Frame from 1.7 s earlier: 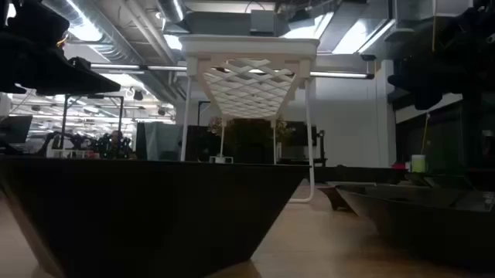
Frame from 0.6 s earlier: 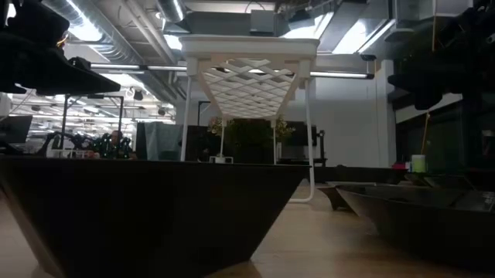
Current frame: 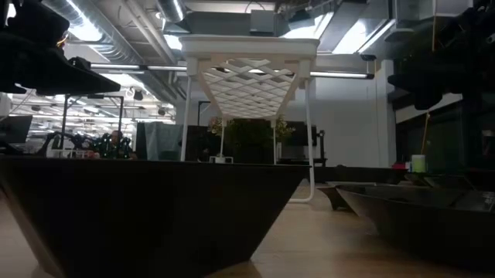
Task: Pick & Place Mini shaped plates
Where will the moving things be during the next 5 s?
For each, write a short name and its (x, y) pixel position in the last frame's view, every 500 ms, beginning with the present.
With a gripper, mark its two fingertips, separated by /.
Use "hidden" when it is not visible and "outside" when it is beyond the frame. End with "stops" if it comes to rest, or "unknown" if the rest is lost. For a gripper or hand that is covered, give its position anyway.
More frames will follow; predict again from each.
robot's right gripper: (403, 66)/(391, 79) (403, 66)/(391, 79) (403, 66)/(391, 79) (403, 65)/(392, 78) (414, 28)/(402, 43) outside outside outside (448, 62)/(418, 71) (428, 134)/(403, 125) (411, 164)/(389, 152)

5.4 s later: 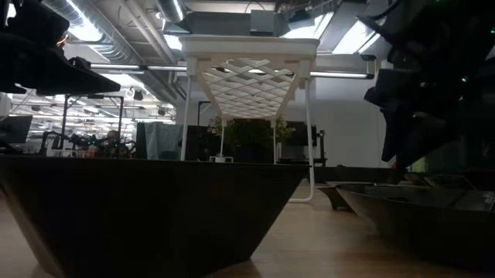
black polygonal mini dish: (378, 178) (378, 178) (377, 174) (370, 149) (346, 106) (303, 82) (271, 73) (258, 82) (255, 84) stops
robot's right gripper: (393, 164)/(383, 157) (392, 176)/(386, 172) (386, 168)/(386, 167) (377, 137)/(376, 137) (339, 87)/(339, 87) (300, 64)/(300, 64) (274, 65)/(274, 65) (257, 78)/(257, 78) (256, 79)/(256, 79) (258, 76)/(256, 73) (287, 43)/(285, 46)

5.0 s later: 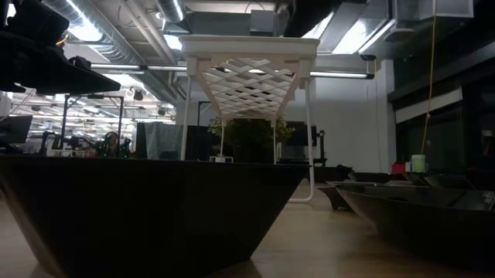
black square mini dish: (359, 188) (359, 188) (359, 188) (359, 188) (359, 188) (359, 188) (361, 188) (367, 172) (362, 138) (347, 92) (313, 35)
robot's right gripper: (287, 43)/(285, 46) (353, 42)/(344, 47) (384, 110)/(369, 109) (403, 146)/(377, 136) (395, 179)/(368, 166) (388, 190)/(368, 179) (379, 185)/(377, 184) (383, 164)/(382, 164) (370, 121)/(370, 121) (349, 70)/(349, 70) (319, 19)/(319, 19)

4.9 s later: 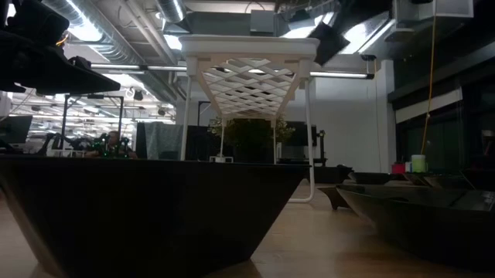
black square mini dish: (323, 43) (279, 11) (256, 15) (250, 42) (250, 44) (252, 48) (252, 54) (252, 61) stops
robot's right gripper: (327, 27)/(327, 27) outside (271, 2)/(270, 1) (264, 25)/(263, 25) (263, 33)/(263, 32) (266, 35)/(261, 32) (277, 35)/(264, 30) (305, 31)/(290, 28) (351, 46)/(338, 47) (365, 106)/(359, 105) (374, 136)/(372, 135)

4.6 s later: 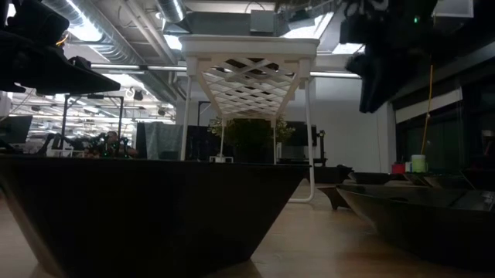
black teardrop mini dish: (370, 178) (370, 178) (370, 178) (370, 178) (370, 178) (373, 173) (375, 159) (375, 142) (353, 113) (337, 88) (302, 68)
robot's right gripper: (367, 113)/(362, 113) (373, 137)/(371, 136) (367, 154)/(365, 149) (368, 170)/(366, 165) (371, 177)/(371, 174) (371, 170)/(371, 170) (379, 148)/(379, 148) (374, 133)/(374, 133) (352, 101)/(352, 101) (338, 76)/(338, 76) (302, 51)/(302, 51)

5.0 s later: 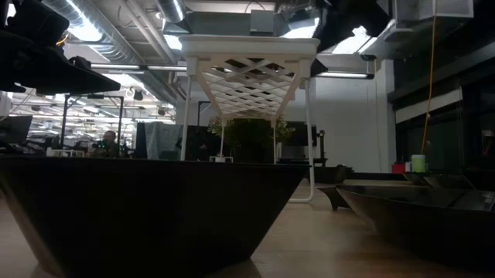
black teardrop mini dish: (302, 68) (286, 71) (270, 75) (258, 77) stops
robot's right gripper: (302, 51)/(302, 51) (273, 47)/(273, 46) (263, 64)/(263, 64) (267, 68)/(265, 66) (271, 60)/(265, 55) (318, 43)/(311, 43) (350, 81)/(344, 80) (330, 125)/(331, 121) (327, 136)/(333, 131) (324, 146)/(330, 142) (319, 161)/(325, 157)

